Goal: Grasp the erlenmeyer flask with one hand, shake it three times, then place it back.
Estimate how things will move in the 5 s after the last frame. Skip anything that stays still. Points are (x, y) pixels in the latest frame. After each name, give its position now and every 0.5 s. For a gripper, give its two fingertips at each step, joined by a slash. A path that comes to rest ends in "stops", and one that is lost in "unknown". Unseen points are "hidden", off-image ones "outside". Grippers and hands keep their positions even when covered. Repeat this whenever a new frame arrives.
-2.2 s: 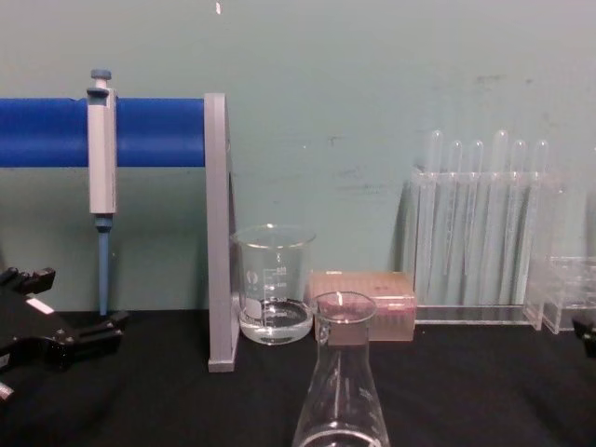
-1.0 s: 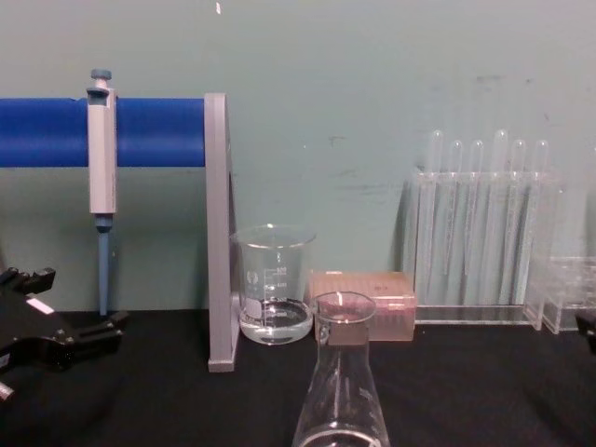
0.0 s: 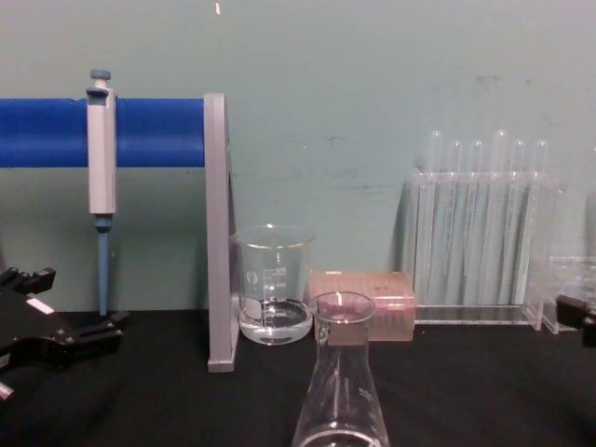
robot's right gripper: (561, 304)/outside (498, 325)/(542, 270) (443, 357)/(480, 295) (390, 367)/(426, 305) (347, 360)/(385, 302) (317, 354)/(356, 300) (307, 349)/(347, 298) (304, 350)/(344, 302) (305, 357)/(345, 308) stops

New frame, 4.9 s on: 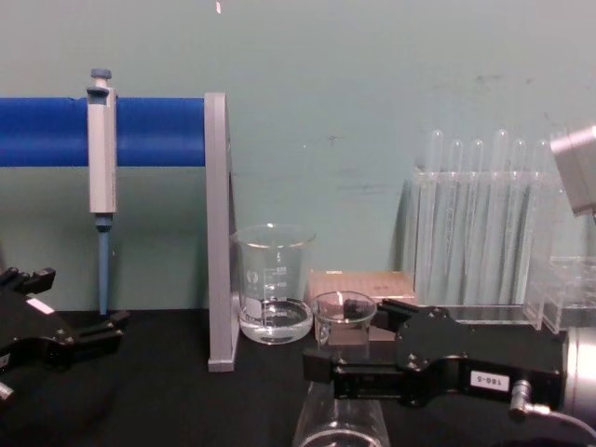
glass erlenmeyer flask: (342, 384) (342, 384) (344, 382) (355, 349) (366, 317) (377, 284) (407, 249) (437, 213) (351, 230) (321, 236) (428, 224)
robot's right gripper: (305, 356)/(345, 308) (305, 355)/(343, 309) (313, 343)/(334, 318) (315, 341)/(333, 319) (320, 324)/(338, 303) (361, 208)/(384, 196) (416, 132)/(445, 125) (424, 133)/(455, 126) (320, 148)/(351, 136) (285, 153)/(317, 141) (420, 140)/(454, 131)

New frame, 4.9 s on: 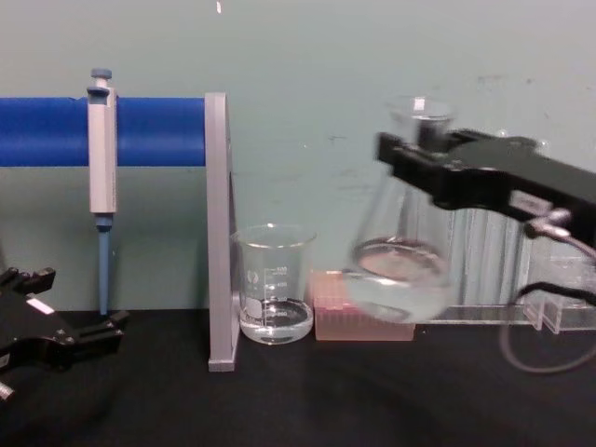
glass erlenmeyer flask: (403, 222) (525, 232) (440, 242) (339, 262) (328, 262) (454, 242) (440, 248) (426, 253) (374, 263) (362, 267) (352, 274)
robot's right gripper: (393, 141)/(427, 131) (515, 154)/(551, 146) (459, 160)/(492, 152) (322, 176)/(352, 165) (305, 177)/(335, 165) (443, 162)/(475, 153) (547, 165)/(583, 158) (464, 171)/(495, 162) (356, 182)/(385, 171) (337, 186)/(366, 175) (331, 189)/(359, 177)

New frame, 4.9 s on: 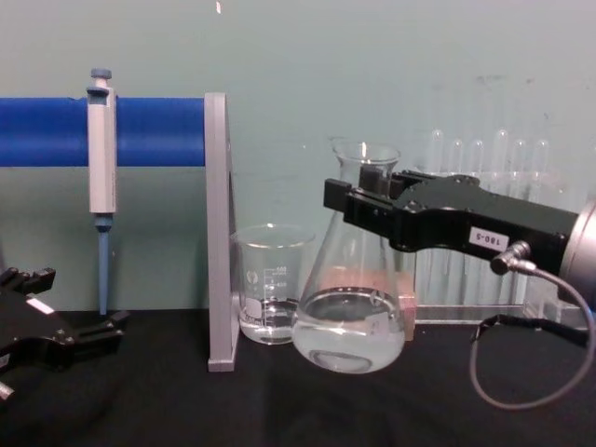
glass erlenmeyer flask: (353, 269) (349, 294) (355, 324) (362, 346) (366, 363) (367, 370) (367, 374) (367, 378) (368, 380) stops
robot's right gripper: (332, 187)/(361, 176) (327, 210)/(355, 198) (330, 241)/(356, 227) (338, 274)/(362, 258) (339, 295)/(363, 278) (339, 316)/(363, 298) (338, 326)/(361, 308) (337, 335)/(359, 316) (336, 338)/(358, 320) (336, 339)/(358, 320) (332, 347)/(361, 323)

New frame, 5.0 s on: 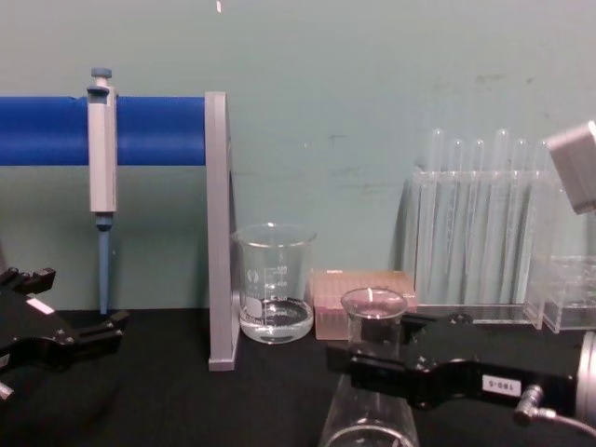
robot's right gripper: (332, 347)/(361, 323) (322, 355)/(372, 313) (323, 353)/(372, 311) (332, 367)/(380, 321) (383, 393)/(428, 343) (486, 300)/(541, 268) (503, 189)/(575, 167) (476, 250)/(548, 229) (469, 326)/(539, 303) (471, 339)/(539, 316) (470, 338)/(539, 315)

